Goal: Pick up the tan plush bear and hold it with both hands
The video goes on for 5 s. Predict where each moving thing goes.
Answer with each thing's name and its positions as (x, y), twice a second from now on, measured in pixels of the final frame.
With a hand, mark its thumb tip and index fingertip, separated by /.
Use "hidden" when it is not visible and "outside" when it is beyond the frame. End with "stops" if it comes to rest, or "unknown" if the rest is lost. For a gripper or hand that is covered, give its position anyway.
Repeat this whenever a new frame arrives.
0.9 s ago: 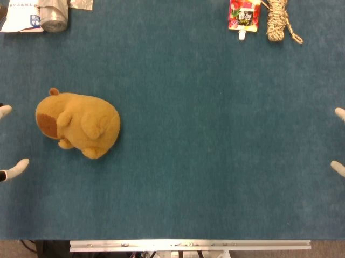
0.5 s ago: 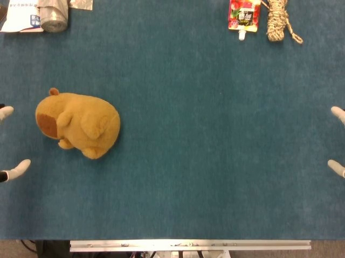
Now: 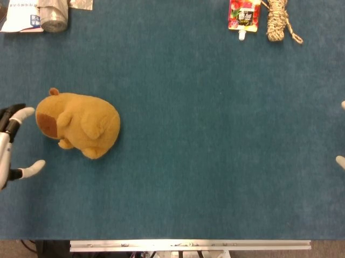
tan plush bear: (80, 123) (80, 123) (80, 123) (80, 123) (80, 122) (81, 121) (78, 122) (75, 126) (74, 127) (73, 129) (79, 128)
left robot hand: (44, 162)/(33, 110) (67, 157)/(68, 101) (63, 152)/(72, 95) (67, 145)/(81, 91) (72, 144)/(89, 91) (74, 142)/(90, 89) (68, 140)/(79, 87) (62, 141)/(74, 90) (63, 141)/(74, 96) (61, 142)/(68, 103) (64, 141)/(67, 100)
right robot hand: (337, 158)/(343, 104) (340, 159)/(344, 104) (334, 161)/(340, 107) (329, 161)/(334, 108) (328, 163)/(333, 110) (328, 164)/(333, 111) (327, 165)/(332, 113) (326, 166)/(331, 114) (326, 167)/(330, 114) (326, 166)/(331, 113) (323, 161)/(329, 109)

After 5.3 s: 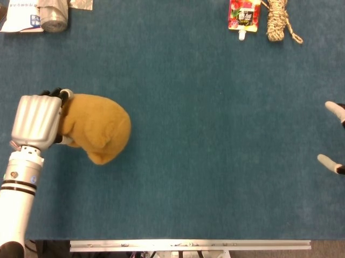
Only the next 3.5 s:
tan plush bear: (89, 125) (118, 125) (142, 128) (158, 133) (166, 139) (172, 145) (177, 146) (182, 142)
left robot hand: (72, 140)/(72, 96) (100, 140)/(101, 95) (123, 143)/(125, 98) (138, 147)/(142, 103) (146, 151)/(152, 107) (154, 157)/(159, 114) (157, 162)/(164, 112) (155, 160)/(160, 100)
right robot hand: (319, 156)/(327, 104) (276, 148)/(279, 93) (236, 153)/(230, 100) (209, 162)/(193, 115) (195, 166)/(174, 124) (199, 169)/(174, 124) (203, 167)/(182, 130) (209, 166)/(190, 132)

